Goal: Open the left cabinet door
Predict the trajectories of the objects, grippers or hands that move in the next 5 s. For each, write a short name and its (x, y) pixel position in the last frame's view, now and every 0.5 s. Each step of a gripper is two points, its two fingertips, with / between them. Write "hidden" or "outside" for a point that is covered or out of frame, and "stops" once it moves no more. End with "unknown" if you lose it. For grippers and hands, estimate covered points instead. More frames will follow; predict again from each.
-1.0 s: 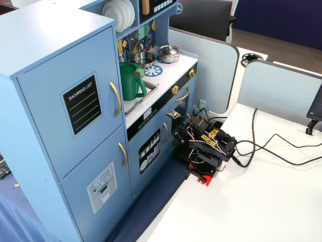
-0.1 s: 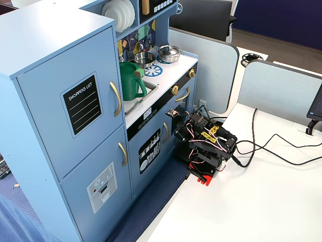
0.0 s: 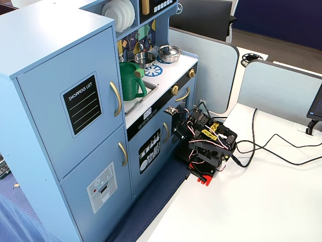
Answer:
blue cabinet door with shopping list sign: (78, 103) (78, 103) (78, 103) (78, 103) (79, 103) (83, 105) (88, 109) (91, 111) (91, 111) (91, 111) (94, 114)
black robot gripper: (173, 141)/(172, 142) (154, 114)/(153, 116) (135, 95)/(137, 104) (127, 96)/(126, 108) (120, 100)/(119, 111) (118, 106)/(119, 117) (130, 110)/(132, 124) (144, 111)/(148, 125) (150, 80)/(149, 90) (142, 86)/(141, 97) (132, 104)/(133, 117)

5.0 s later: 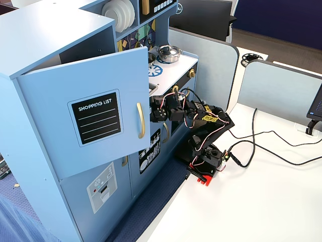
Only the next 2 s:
blue cabinet door with shopping list sign: (94, 114) (96, 121) (98, 124) stops
black robot gripper: (132, 104)/(133, 117) (140, 114)/(142, 126) (145, 112)/(146, 118) (174, 140)/(173, 142) (175, 141)/(174, 142)

